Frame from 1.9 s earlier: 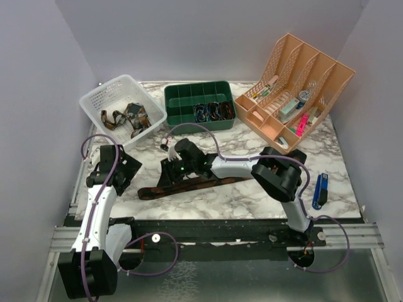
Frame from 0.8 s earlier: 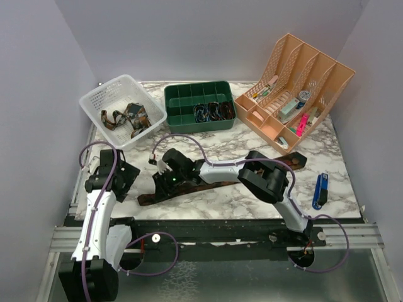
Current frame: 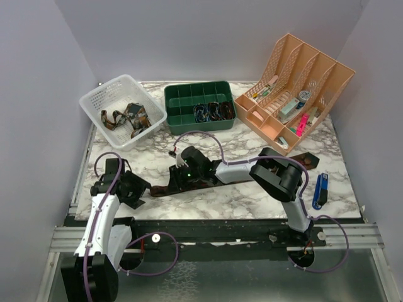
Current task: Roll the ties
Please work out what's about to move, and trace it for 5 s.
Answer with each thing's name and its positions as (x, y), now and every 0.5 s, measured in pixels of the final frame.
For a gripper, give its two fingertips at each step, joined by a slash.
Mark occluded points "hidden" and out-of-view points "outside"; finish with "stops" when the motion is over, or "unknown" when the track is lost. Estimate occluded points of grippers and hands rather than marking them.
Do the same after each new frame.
robot's left gripper: (145, 200)/(152, 188) (151, 193)/(158, 183) (153, 195)/(158, 187) (152, 193)/(154, 190) (152, 189)/(153, 188) (150, 183)/(150, 183) (152, 176)/(152, 176) (152, 171)/(152, 171) (151, 171)/(151, 171) (151, 172)/(151, 172) (154, 168)/(154, 168)
robot's right gripper: (167, 192)/(169, 190) (167, 191)/(169, 190) (168, 192)/(170, 190) (168, 193)/(171, 191) (163, 185)/(166, 183) (178, 185)/(181, 184) (180, 181)/(181, 181) (176, 183)/(178, 182) (168, 175)/(169, 174) (168, 180)/(170, 179) (179, 168)/(181, 167)

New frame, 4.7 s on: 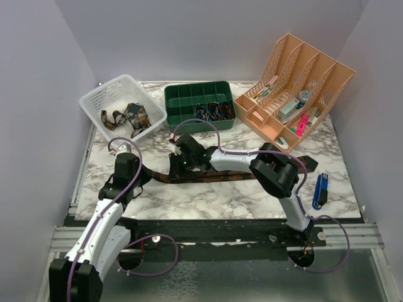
robot's left gripper: (151, 171)/(151, 171) (158, 167)/(158, 167) (174, 170)/(174, 170) (181, 173)/(181, 173) (183, 177)/(184, 177) (182, 173)/(190, 172) (161, 167)/(173, 162) (146, 169)/(158, 162) stops
robot's right gripper: (169, 179)/(171, 178) (192, 173)/(194, 172) (205, 164)/(207, 164) (202, 162)/(204, 162) (198, 165)/(201, 165) (198, 167)/(200, 167) (191, 179)/(198, 167) (176, 181)/(175, 163) (173, 189)/(170, 171) (172, 186)/(171, 175) (172, 185)/(171, 171)

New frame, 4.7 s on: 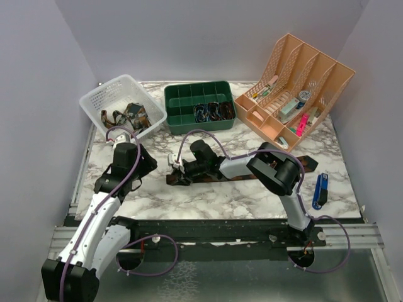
robot's left gripper: (143, 167)/(155, 161) (145, 170)/(156, 164) (149, 176)/(161, 167) (156, 181)/(167, 172) (159, 182)/(169, 173) (160, 180)/(170, 171) (165, 180)/(174, 173) (167, 177)/(175, 173) (170, 177)/(174, 175) (171, 172)/(171, 172) (169, 169)/(169, 169)
robot's right gripper: (172, 184)/(171, 177) (175, 186)/(174, 170) (183, 156)/(187, 153) (183, 170)/(183, 170) (182, 173)/(183, 172) (187, 178)/(188, 178) (189, 178)/(190, 178) (189, 178)/(190, 178) (189, 178)/(189, 178) (187, 176)/(189, 176) (192, 165)/(195, 165)

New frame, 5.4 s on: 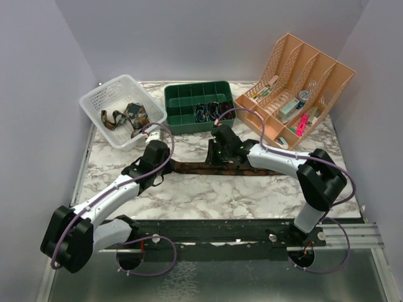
robot's left gripper: (172, 163)/(172, 163) (183, 161)/(183, 161) (191, 160)/(191, 160) (183, 160)/(183, 160) (185, 160)/(185, 160) (189, 159)/(189, 159) (192, 160)/(192, 160) (200, 163)/(200, 163) (204, 165)/(210, 166) (205, 152)/(217, 153) (166, 157)/(178, 153)
robot's right gripper: (206, 163)/(209, 163) (227, 155)/(230, 155) (243, 149)/(246, 150) (216, 158)/(217, 158) (199, 167)/(200, 167) (191, 165)/(191, 165) (200, 161)/(201, 162) (230, 164)/(232, 165) (244, 154)/(247, 155) (236, 154)/(243, 156) (203, 168)/(207, 150)

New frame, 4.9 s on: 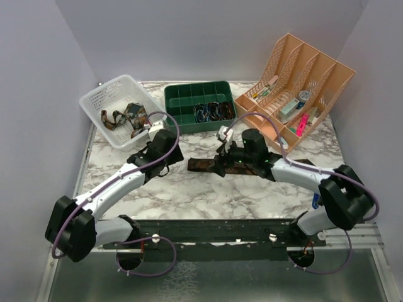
robot's left gripper: (168, 156)/(180, 153) (156, 160)/(172, 154) (154, 161)/(170, 155) (155, 161)/(171, 155) (156, 163)/(172, 157) (159, 164)/(175, 158) (163, 163)/(178, 157) (169, 165)/(183, 159) (175, 162)/(189, 158) (182, 163)/(195, 161) (190, 161)/(200, 160)
robot's right gripper: (207, 168)/(215, 151) (194, 173)/(192, 155) (192, 174)/(190, 156) (192, 175)/(191, 157) (192, 174)/(191, 160) (194, 164)/(199, 144) (202, 153)/(208, 151) (200, 162)/(203, 162) (203, 165)/(206, 165) (206, 166)/(209, 167) (207, 165)/(210, 165)

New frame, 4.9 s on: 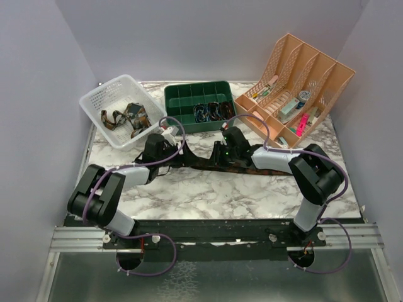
robot's left gripper: (188, 159)/(199, 159) (193, 160)/(202, 160) (196, 160)/(204, 161) (199, 161)/(200, 161) (188, 155)/(189, 155) (176, 157)/(177, 157) (181, 153)/(182, 154) (179, 154)/(181, 154) (180, 156)/(181, 156) (182, 157)/(183, 158) (189, 157)/(190, 157)
robot's right gripper: (207, 165)/(210, 165) (207, 165)/(211, 166) (208, 165)/(211, 165) (206, 165)/(212, 166) (211, 154)/(218, 155) (213, 156)/(221, 157) (209, 155)/(212, 155) (194, 156)/(195, 157) (186, 160)/(187, 161) (193, 162)/(195, 162) (222, 162)/(224, 163)

